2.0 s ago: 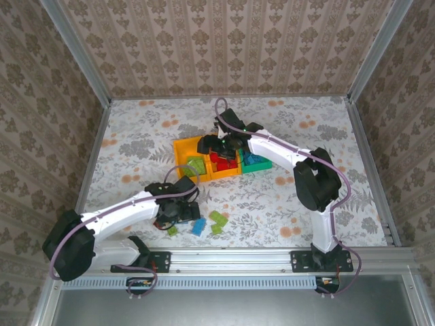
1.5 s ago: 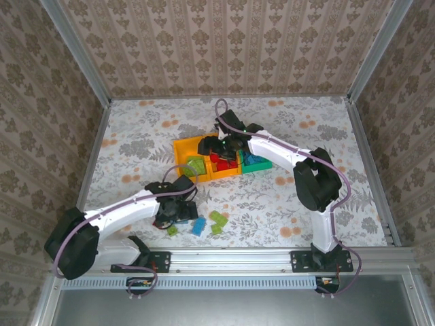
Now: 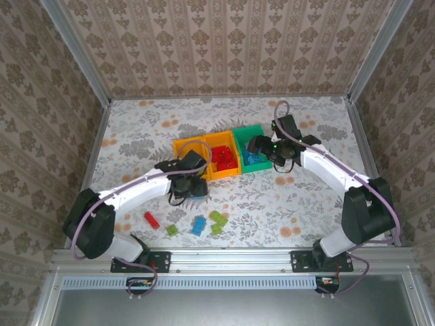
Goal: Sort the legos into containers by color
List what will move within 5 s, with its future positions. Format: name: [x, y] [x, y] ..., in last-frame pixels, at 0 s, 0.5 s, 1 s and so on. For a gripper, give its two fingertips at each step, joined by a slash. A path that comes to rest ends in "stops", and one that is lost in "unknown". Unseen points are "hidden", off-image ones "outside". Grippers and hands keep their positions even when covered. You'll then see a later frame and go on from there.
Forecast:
light blue lego brick: [196, 196] [220, 175] [245, 154] [250, 152] stops
red lego brick: [152, 220] [152, 220] [152, 220] [152, 220] [152, 220] [152, 220] [157, 218] [160, 202] [182, 162] [215, 146] [218, 147]
robot's left gripper: [186, 193]/[201, 191] [230, 147]/[245, 147] [243, 139]/[259, 138] [216, 141]/[239, 141] [142, 201]/[167, 191] [143, 228]/[163, 216] [153, 219]/[161, 214] [156, 201]/[161, 198] [174, 159]/[180, 156] [216, 141]/[222, 141] [216, 140]/[232, 139]
robot's right gripper: [251, 148]/[268, 157] [276, 161]/[293, 172] [283, 166]/[300, 178] [283, 168]/[300, 180] [280, 170]/[297, 181] [280, 170]/[298, 181] [281, 170]/[299, 181] [281, 170]/[299, 181] [280, 174]/[297, 185] [266, 181]/[284, 190] [260, 186]/[279, 193]

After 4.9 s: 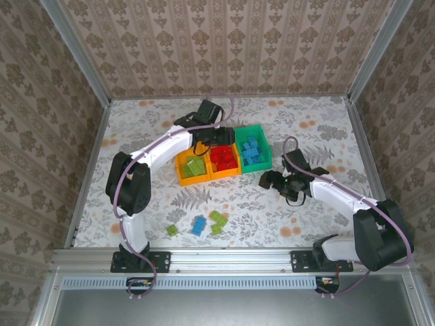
long green lego brick: [218, 218] [218, 218] [218, 218] [218, 218] [219, 217] [220, 208] [209, 179] [204, 171] [199, 165] stops
robot's left gripper: [218, 140]/[231, 139] [192, 139]/[215, 136] [168, 151]/[190, 144] [158, 158]/[180, 150] [155, 163]/[177, 154] [151, 175]/[173, 165] [155, 205]/[178, 196] [165, 222]/[188, 211] [170, 224]/[189, 213] [165, 230]/[185, 218] [167, 236]/[185, 225]
robot's right gripper: [262, 185]/[280, 193] [237, 194]/[257, 190] [217, 215]/[231, 203] [213, 220]/[225, 207] [215, 218]/[224, 208] [218, 210]/[223, 205] [204, 166]/[210, 164] [192, 156]/[199, 155] [186, 153]/[201, 153] [188, 153]/[204, 153] [196, 151]/[212, 151]

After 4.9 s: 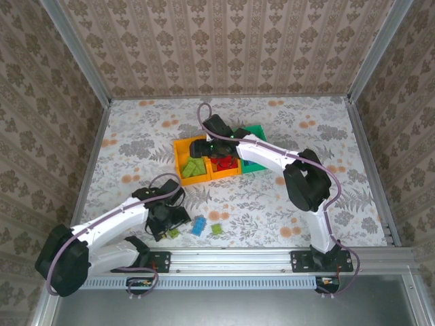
small green lego brick: [173, 233] [174, 233] [175, 233] hidden [191, 155] [191, 154] [192, 153] [192, 153] [192, 153] hidden hidden
small green lego brick: [216, 229] [216, 229] [216, 229] [216, 229] hidden hidden hidden hidden hidden [190, 160] [188, 159]
robot's left gripper: [166, 235]/[185, 223] [169, 238]/[184, 228] [171, 230]/[178, 226] [176, 169]/[183, 165] [184, 151]/[195, 148] [176, 145]/[199, 139] [174, 149]/[196, 142] [170, 153]/[192, 146] [161, 170]/[184, 163] [158, 187]/[181, 180] [177, 201]/[200, 200]
robot's right gripper: [194, 152]/[210, 152] [201, 154]/[217, 154] [208, 158]/[224, 157] [213, 195]/[228, 187] [211, 222]/[226, 211] [214, 230]/[229, 219] [213, 235]/[228, 224] [216, 227]/[223, 222] [205, 170]/[212, 168] [191, 159]/[200, 158] [185, 152]/[200, 153]

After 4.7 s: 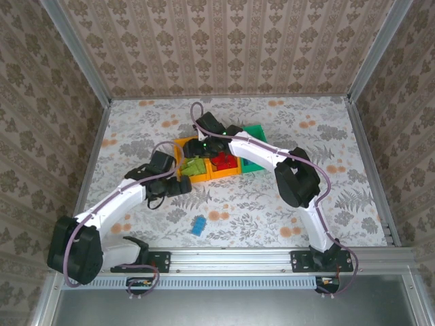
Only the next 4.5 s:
small green lego brick: [190, 160] [187, 158] [185, 155] [183, 153] [183, 153] [183, 153] [183, 153] hidden [183, 153] [183, 153]
blue lego brick: [198, 226] [198, 226] [197, 226] [202, 222] [224, 199] [232, 176] [240, 152] [242, 142] stops
robot's left gripper: [163, 193]/[186, 187] [183, 205]/[206, 207] [190, 219]/[209, 224] [196, 219]/[203, 221] [225, 190]/[231, 191] [245, 143]/[251, 143] [240, 136]/[260, 135] [188, 134]/[212, 140] [133, 151]/[158, 152] [131, 161]/[154, 160]
robot's right gripper: [187, 154]/[199, 154] [187, 152]/[203, 153] [218, 139]/[238, 143] [261, 140]/[282, 148] [282, 155]/[303, 165] [288, 167]/[310, 178] [292, 168]/[316, 172] [301, 161]/[325, 164] [294, 150]/[317, 152] [293, 150]/[317, 151]

